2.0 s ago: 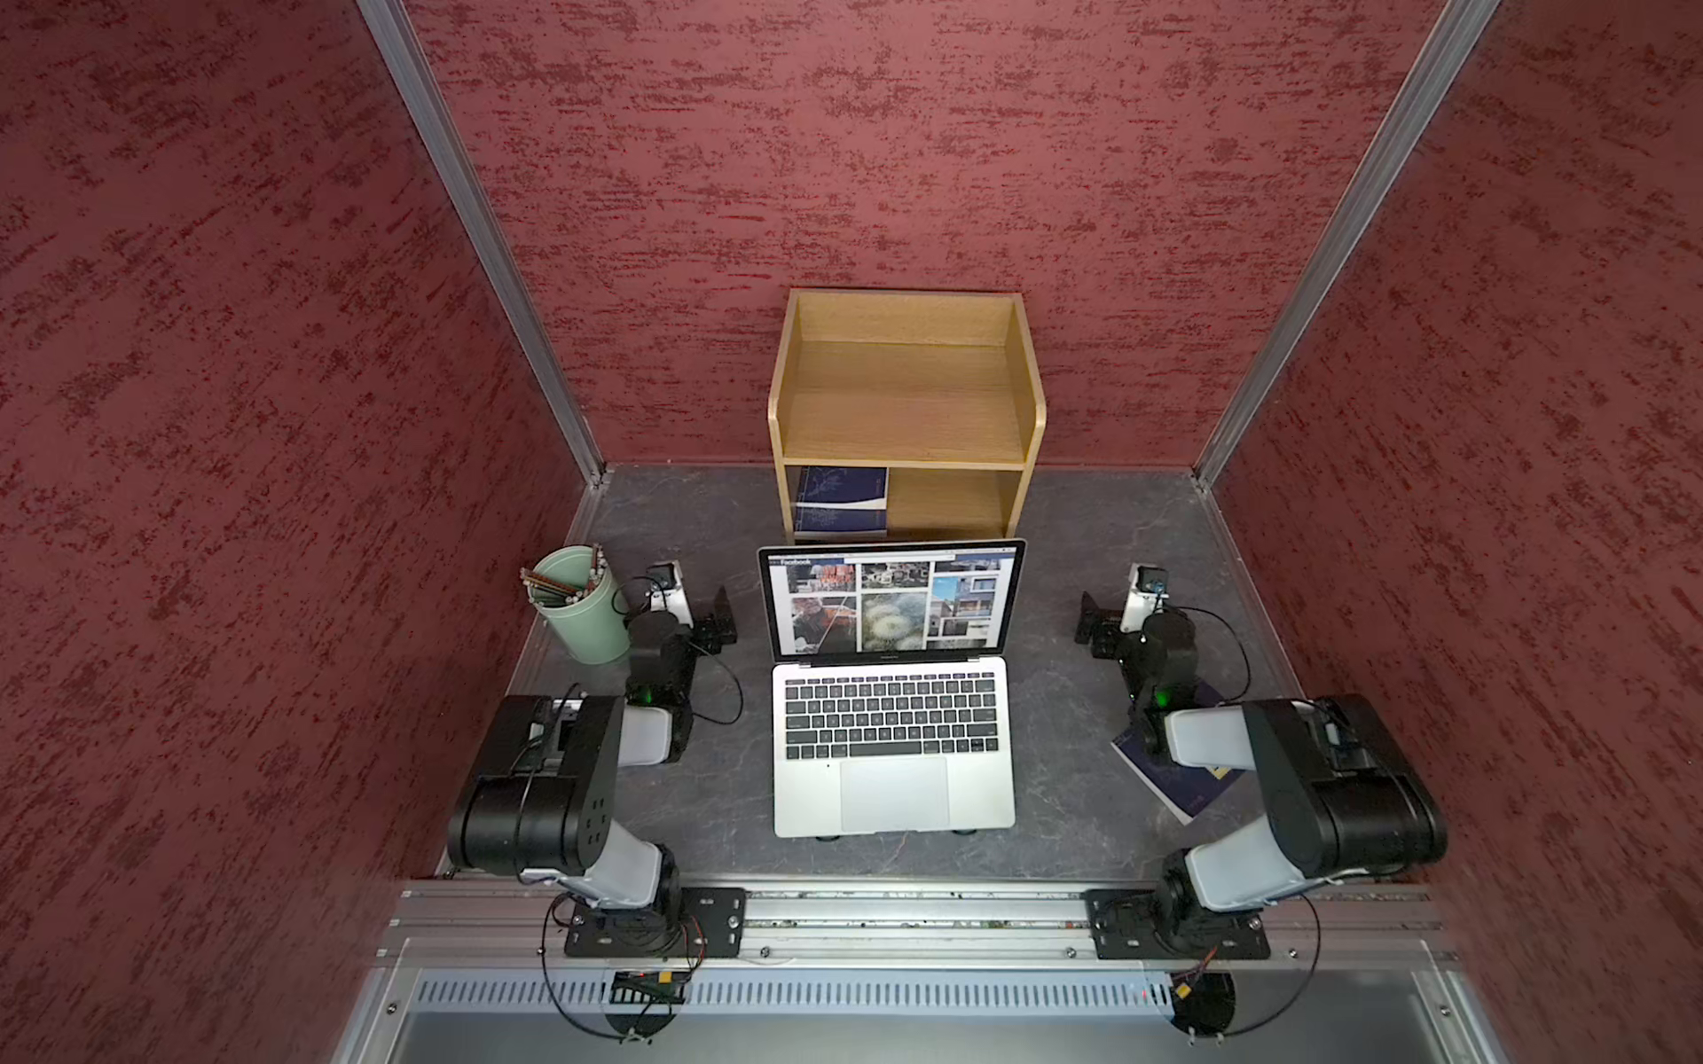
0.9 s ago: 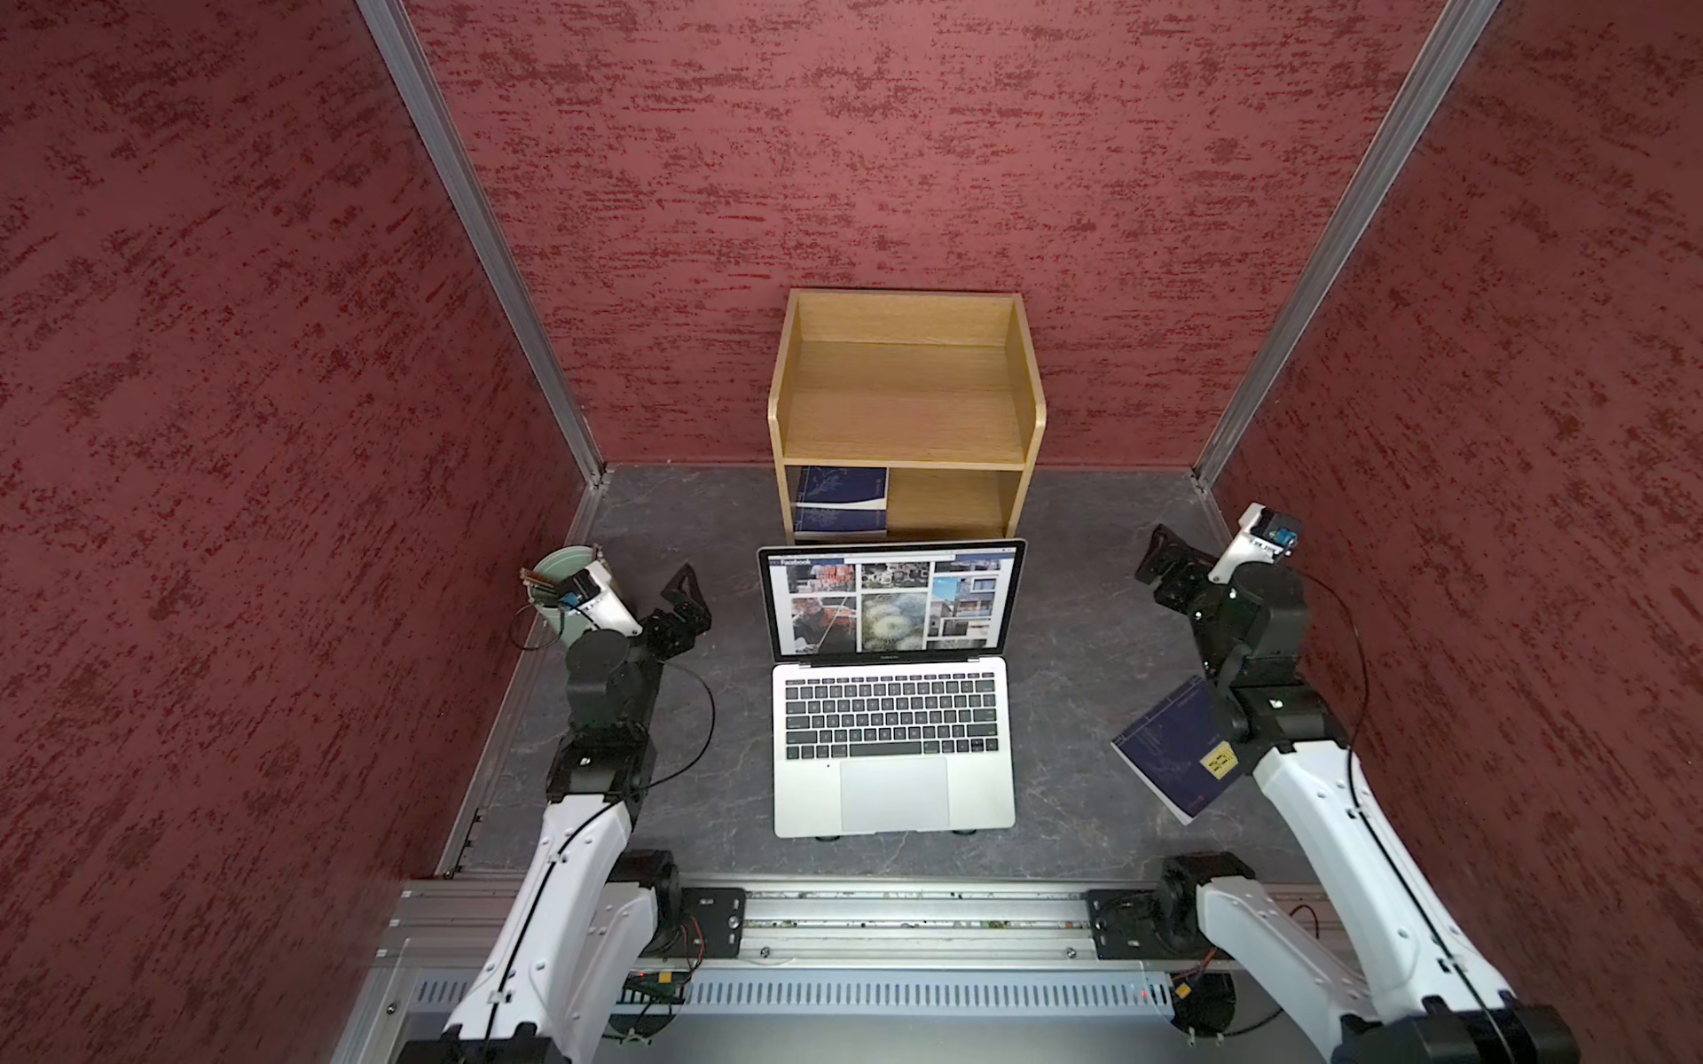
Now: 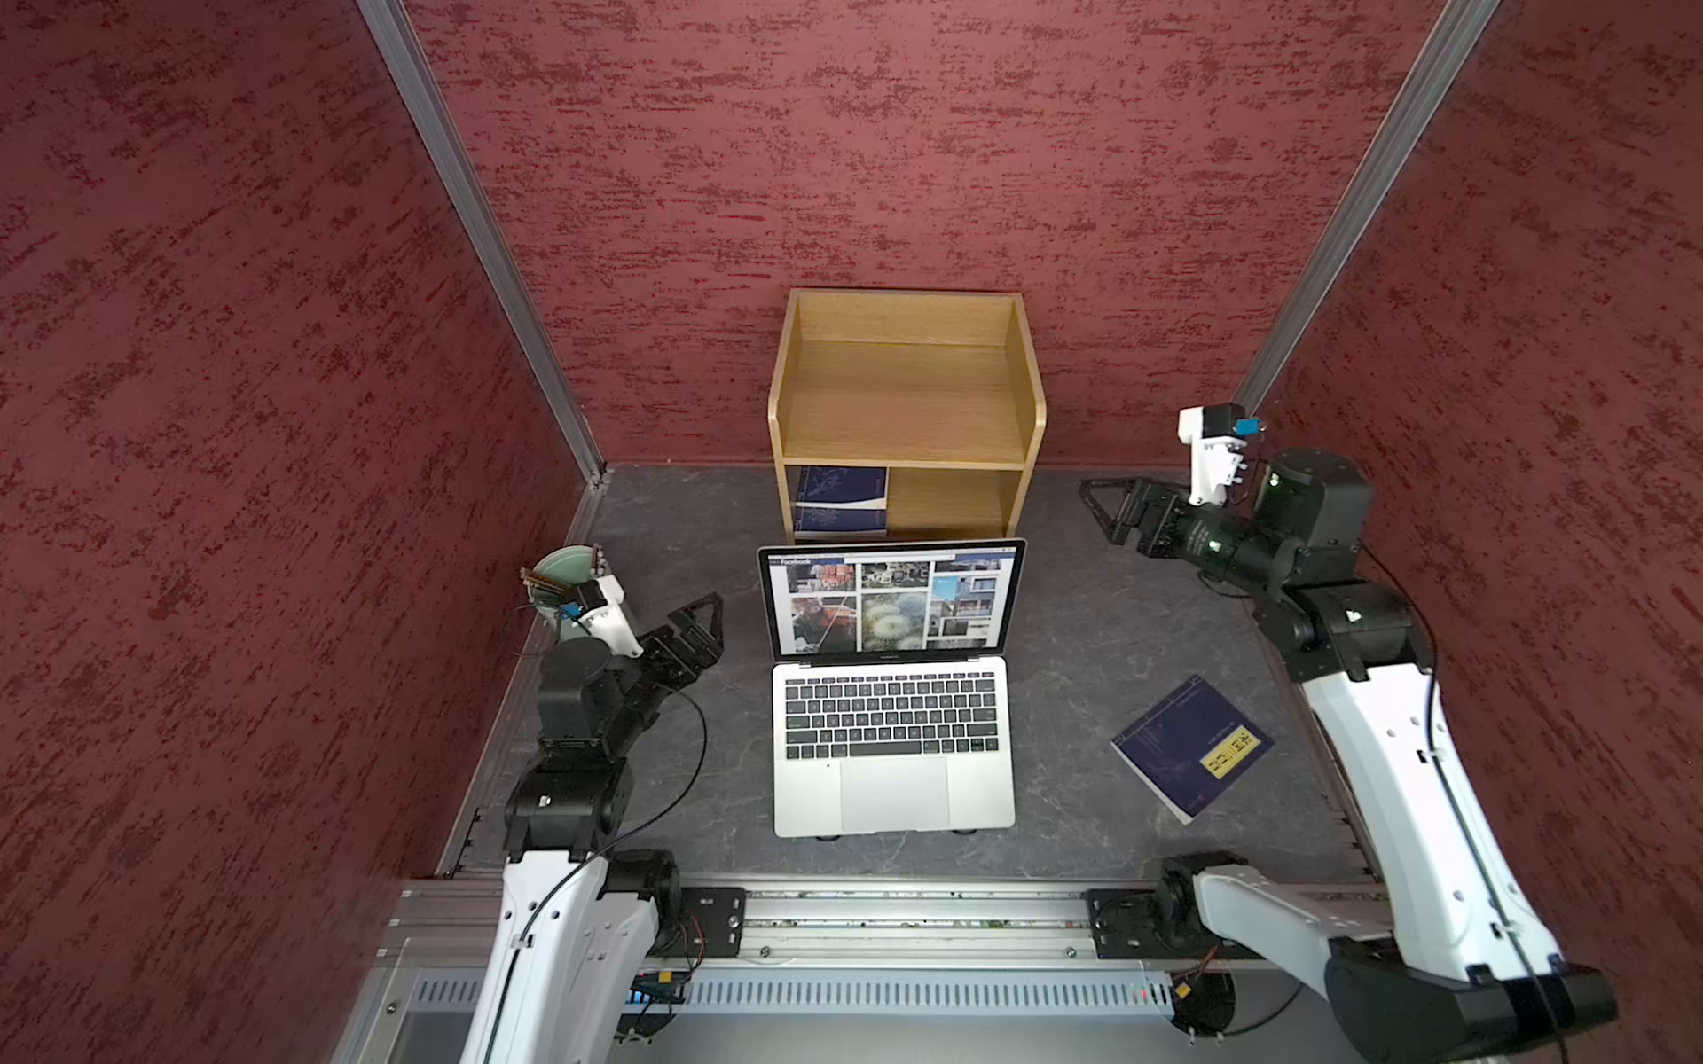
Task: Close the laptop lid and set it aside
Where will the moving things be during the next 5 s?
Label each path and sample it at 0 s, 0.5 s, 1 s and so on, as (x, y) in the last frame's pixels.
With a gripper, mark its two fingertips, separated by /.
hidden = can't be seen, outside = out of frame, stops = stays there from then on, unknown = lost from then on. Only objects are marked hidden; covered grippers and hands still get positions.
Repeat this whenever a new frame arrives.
silver laptop: (891, 686) (891, 686) (891, 686) (891, 686) (891, 686) (891, 688) (891, 693) (892, 708) (894, 730) stops
robot's left gripper: (670, 628)/(718, 599) (682, 643)/(730, 613) (740, 673)/(787, 654) (758, 714)/(806, 695) (765, 732)/(805, 713) (773, 733)/(807, 718) (775, 737)/(808, 722) (772, 737)/(805, 721) (744, 736)/(782, 715) (706, 735)/(744, 707) (700, 734)/(740, 703)
robot's right gripper: (1079, 486)/(1121, 492) (982, 517)/(1022, 516) (912, 511)/(946, 501) (891, 542)/(923, 528) (878, 558)/(908, 543) (884, 537)/(922, 518) (871, 553)/(906, 535) (880, 581)/(911, 564) (890, 635)/(917, 618) (900, 689)/(931, 678) (901, 709)/(932, 696)

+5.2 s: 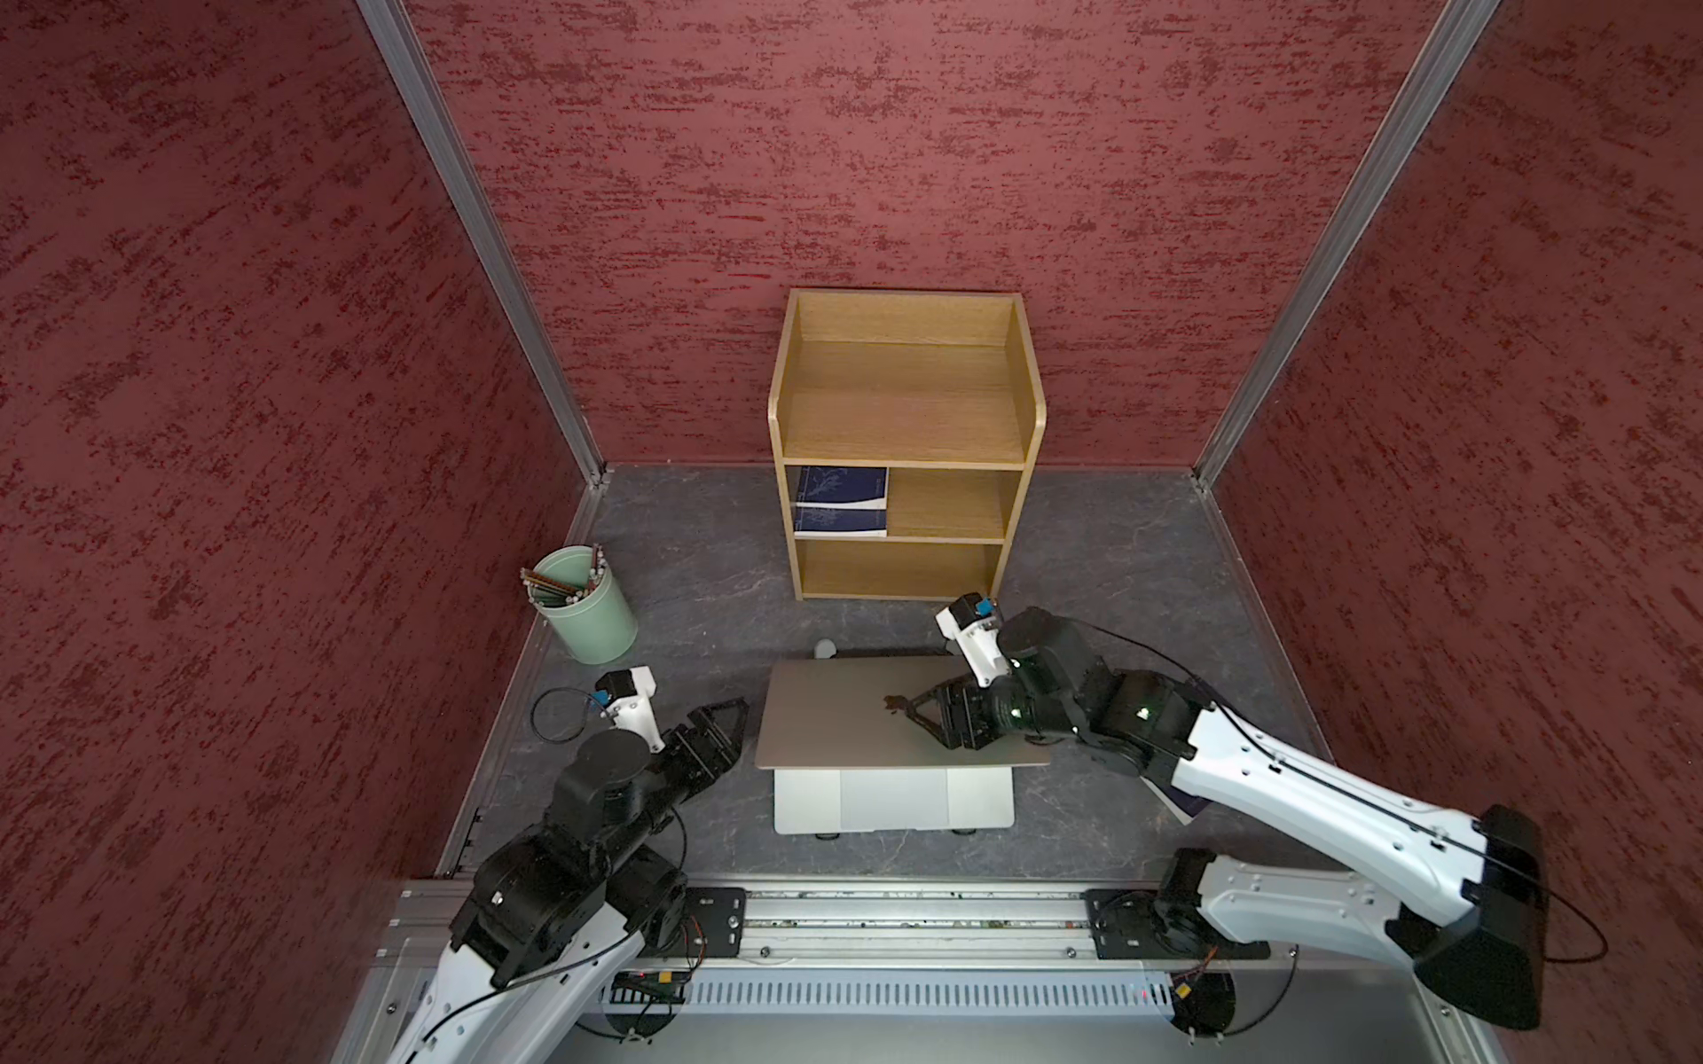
robot's left gripper: (711, 728)/(747, 704) (757, 685)/(775, 680) (815, 735)/(823, 735) (807, 768)/(816, 767) (793, 768)/(809, 764) (777, 774)/(804, 767) (764, 753)/(813, 739) (742, 755)/(776, 721) (774, 747)/(799, 725) stops
robot's right gripper: (906, 713)/(938, 700) (951, 712)/(980, 699) (981, 737)/(1003, 729) (986, 764)/(1004, 759) (979, 766)/(996, 762) (978, 761)/(996, 758) (993, 733)/(1033, 728) (1006, 741)/(1042, 747) (986, 744)/(1007, 749) stops

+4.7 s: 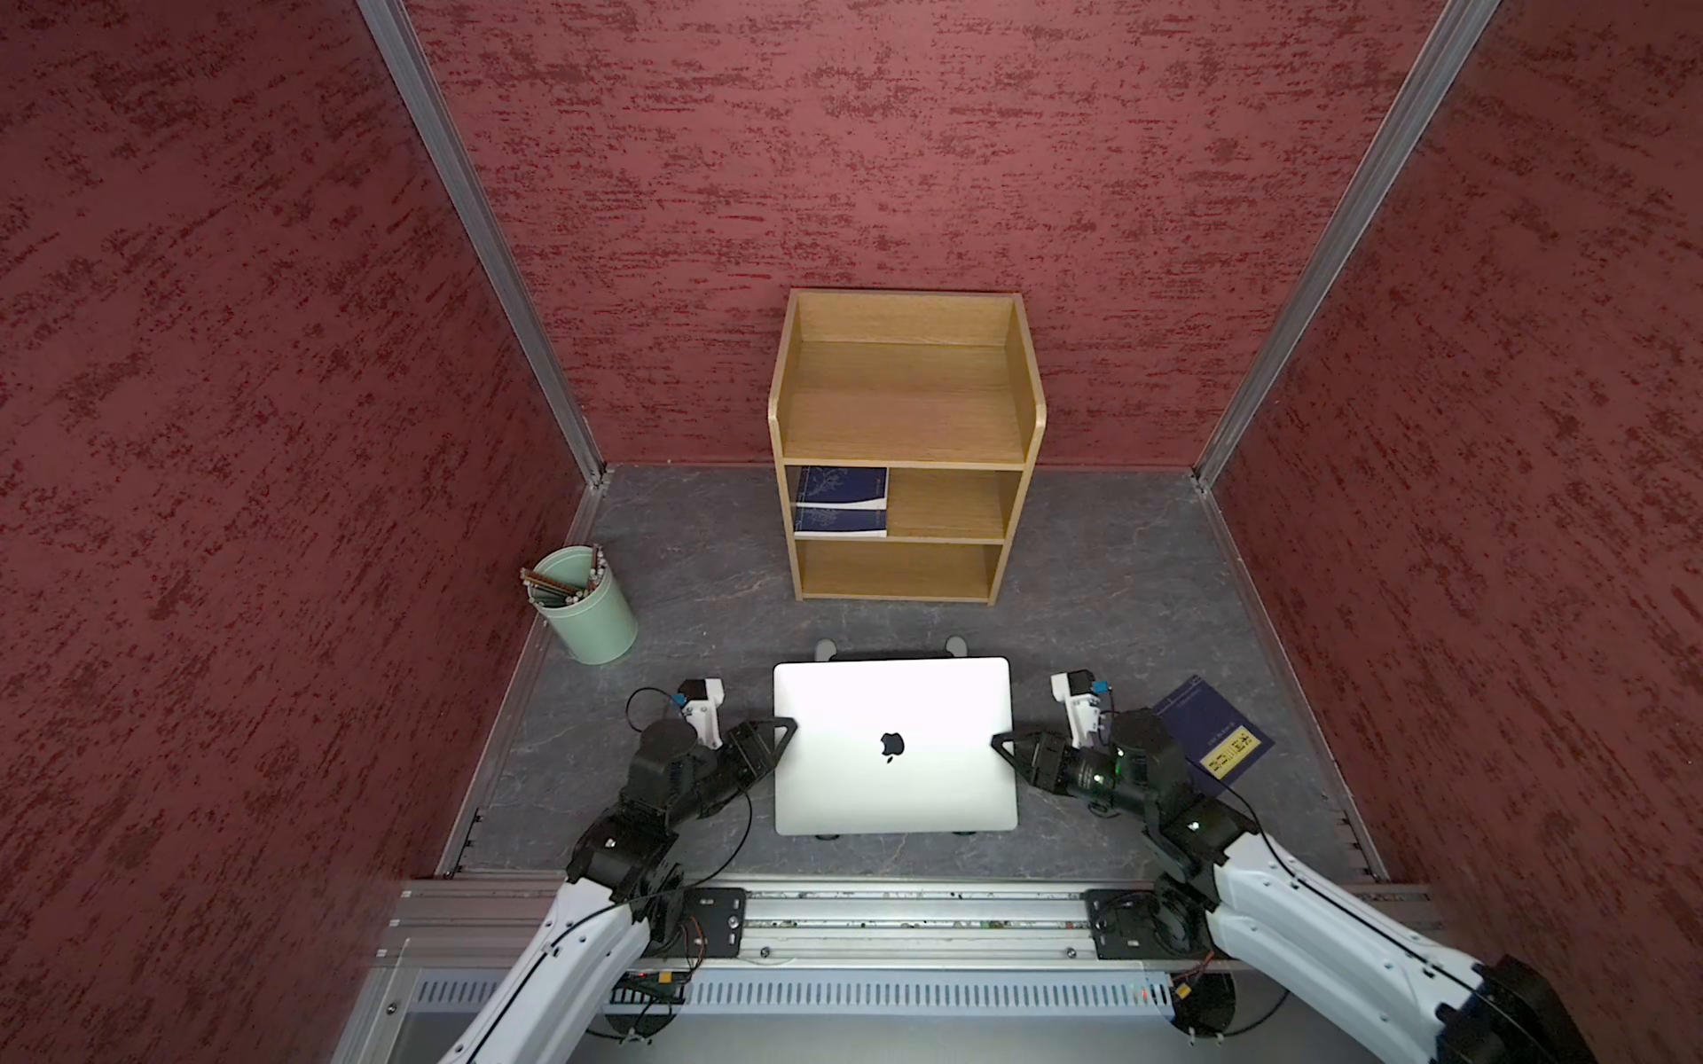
silver laptop: (894, 745) (893, 742) (891, 739) (895, 740) (896, 743) (895, 749) (899, 742) (914, 697) (930, 626) (938, 552) (936, 476)
robot's left gripper: (781, 740)/(796, 727) (781, 738)/(795, 726) (778, 738)/(792, 726) (779, 737)/(794, 725) (781, 741)/(796, 729) (778, 748)/(795, 734) (755, 713)/(781, 697) (702, 690)/(733, 671) (702, 686)/(735, 665) (711, 681)/(743, 660) (728, 681)/(756, 660)
robot's right gripper: (991, 743)/(1001, 745) (992, 744)/(1000, 746) (991, 732)/(998, 734) (987, 729)/(992, 730) (978, 722)/(981, 723) (976, 726)/(979, 727) (981, 712)/(983, 713) (998, 681)/(1001, 683) (1033, 615)/(1035, 617) (1045, 539)/(1046, 543) (1075, 454)/(1076, 459)

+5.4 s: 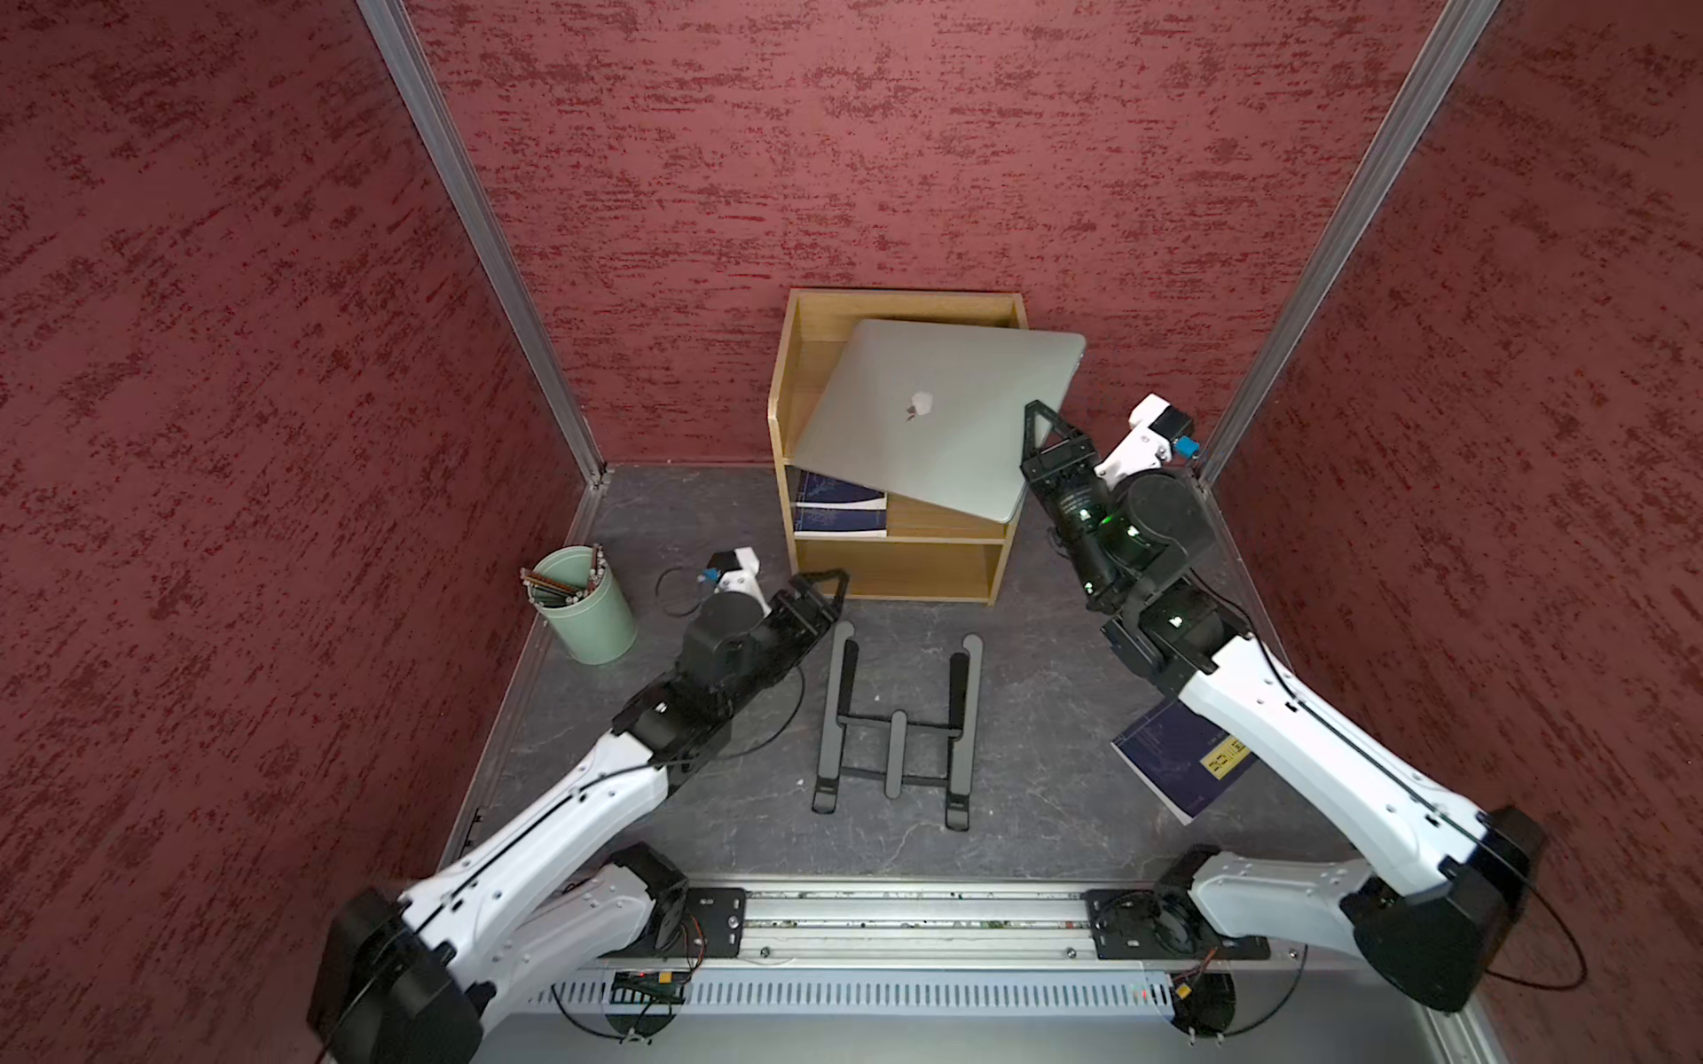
silver laptop: (934, 415) (950, 380) (952, 389) (952, 397) (952, 402) (947, 410) (927, 431) stops
robot's left gripper: (815, 608)/(841, 576) (862, 512)/(882, 476) (899, 463)/(912, 423) (936, 465)/(943, 433) (953, 444)/(953, 435) (954, 447)/(955, 438) (894, 450)/(895, 441) (894, 478)/(896, 469) (894, 467)/(896, 459) stops
robot's right gripper: (1033, 404)/(1037, 411) (1037, 376)/(1040, 383) (1041, 390)/(1044, 397) (1037, 407)/(1039, 415) (1036, 418)/(1038, 427) (1054, 417)/(1059, 446) (1072, 419)/(1084, 456) (1042, 440)/(1062, 474) (1032, 482)/(1063, 520) (1018, 467)/(1035, 500) (1004, 475)/(1007, 485)

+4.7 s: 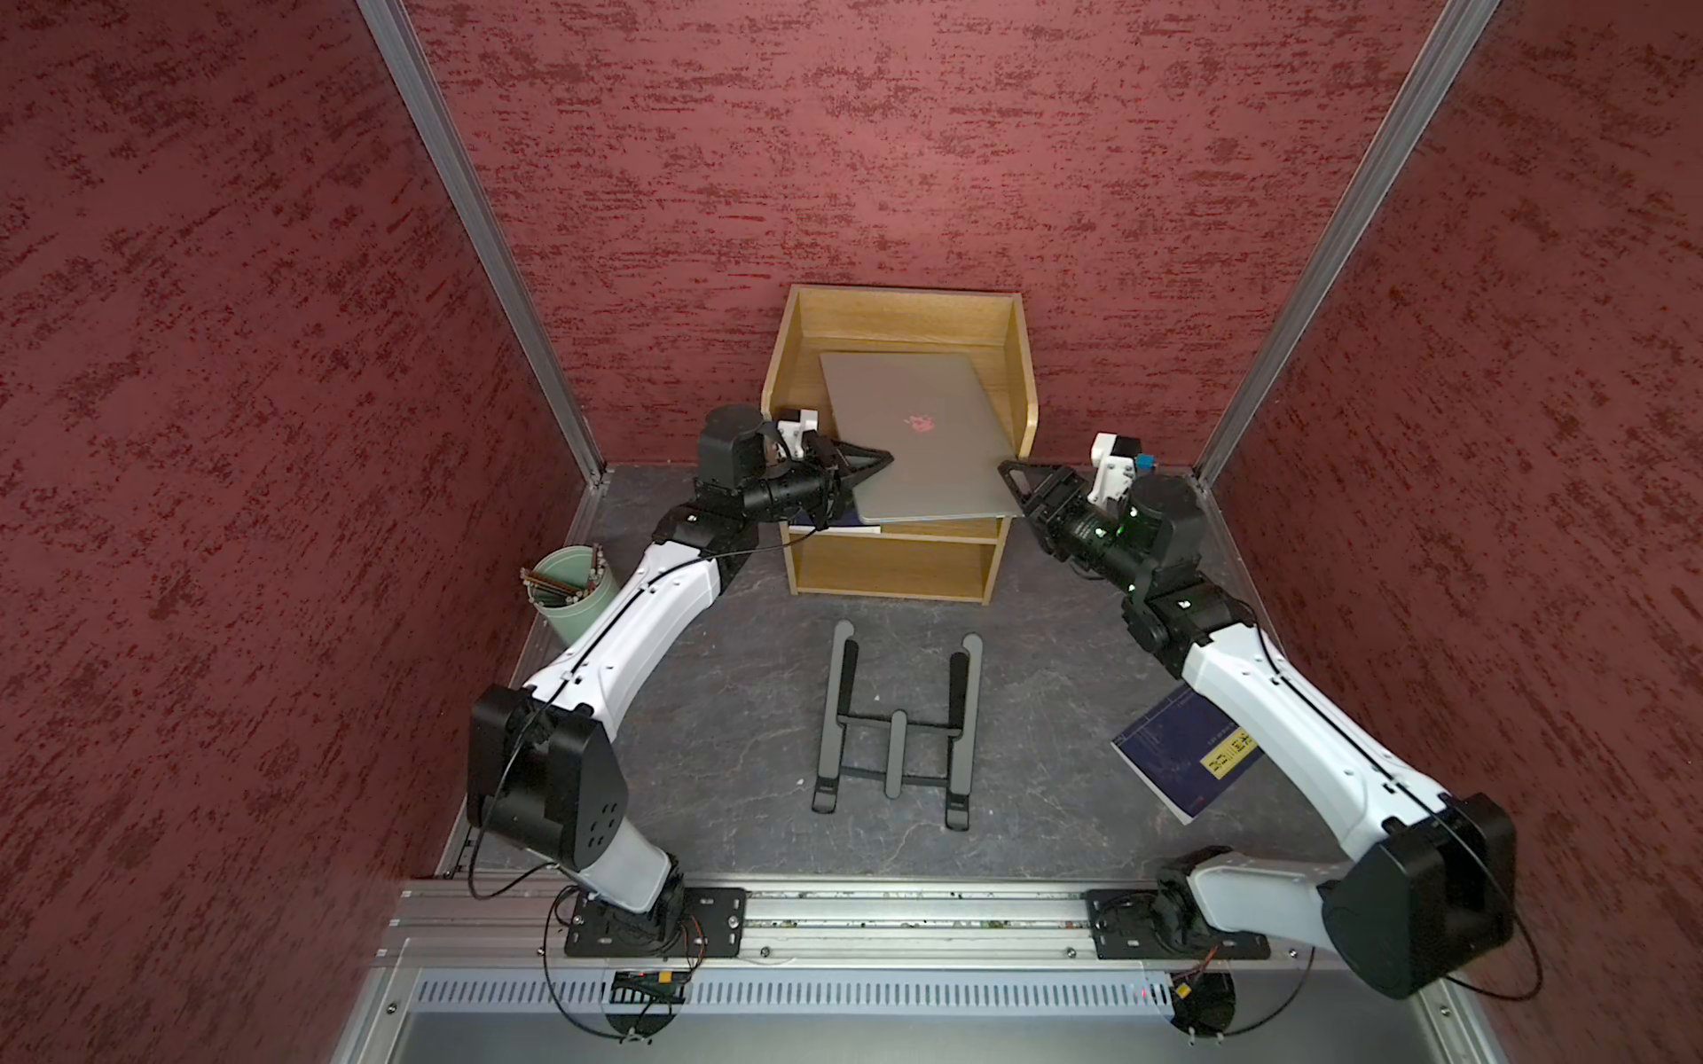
robot's left gripper: (886, 467)/(888, 455) (883, 481)/(886, 463) (872, 488)/(883, 445) (836, 503)/(856, 460) (840, 497)/(858, 461) (845, 477)/(862, 443) (839, 480)/(864, 433) (795, 498)/(827, 453) (693, 528)/(748, 495) (618, 595)/(686, 564) (618, 618)/(679, 591)
robot's right gripper: (1005, 464)/(1016, 489) (1007, 473)/(1007, 480) (1009, 476)/(1009, 484) (989, 474)/(989, 482) (974, 466)/(973, 474) (970, 456)/(970, 464) (979, 443)/(978, 468) (1008, 429)/(1008, 476) (1068, 494)/(1087, 540) (1103, 569)/(1182, 587) (1125, 597)/(1194, 615)

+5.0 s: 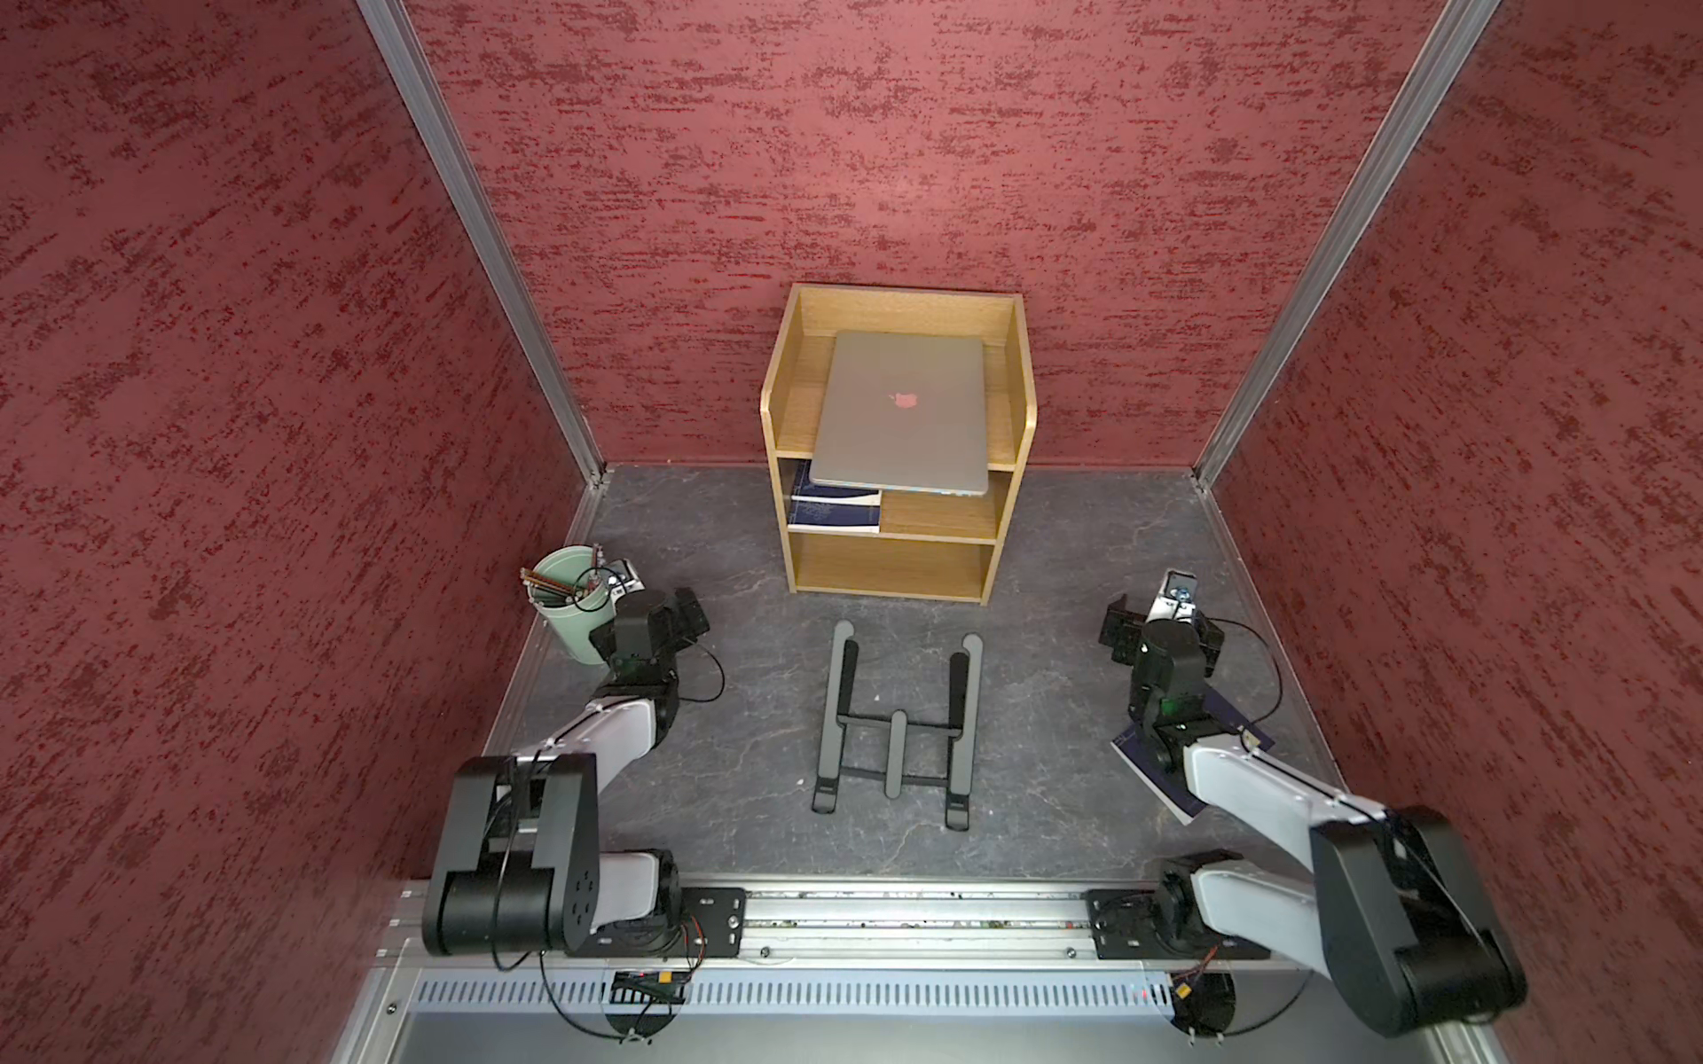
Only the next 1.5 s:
robot's left gripper: (618, 618)/(679, 591) (637, 599)/(700, 583) stops
robot's right gripper: (1125, 598)/(1193, 615) (1087, 591)/(1151, 596) stops

